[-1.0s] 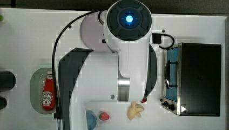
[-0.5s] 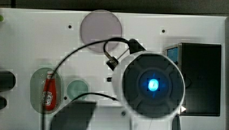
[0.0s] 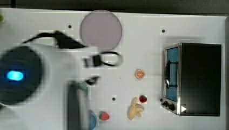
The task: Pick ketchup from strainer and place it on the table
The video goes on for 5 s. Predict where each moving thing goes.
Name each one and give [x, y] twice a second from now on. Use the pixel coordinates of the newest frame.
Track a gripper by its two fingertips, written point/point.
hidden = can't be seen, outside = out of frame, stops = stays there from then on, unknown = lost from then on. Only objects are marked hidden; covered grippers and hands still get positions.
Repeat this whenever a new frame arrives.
red ketchup bottle: hidden [49, 92] [49, 92] [49, 92] [49, 92] [48, 92] [45, 94] [40, 89] [35, 82] [32, 77] hidden
gripper: [92, 75]/[69, 62] [42, 85]/[19, 83] [29, 96]/[8, 98] [50, 93]/[33, 93] [55, 94]/[39, 93] [53, 93]/[41, 93] [50, 96]/[39, 94] [31, 97]/[17, 95] [21, 97]/[5, 95] [57, 68]/[42, 62] [108, 60]/[96, 51]

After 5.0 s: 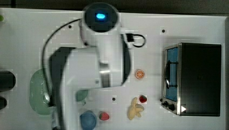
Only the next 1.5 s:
gripper: [110, 60]/[99, 52] [130, 68]/[120, 60] [129, 74]/[120, 67] [127, 83]/[115, 75]

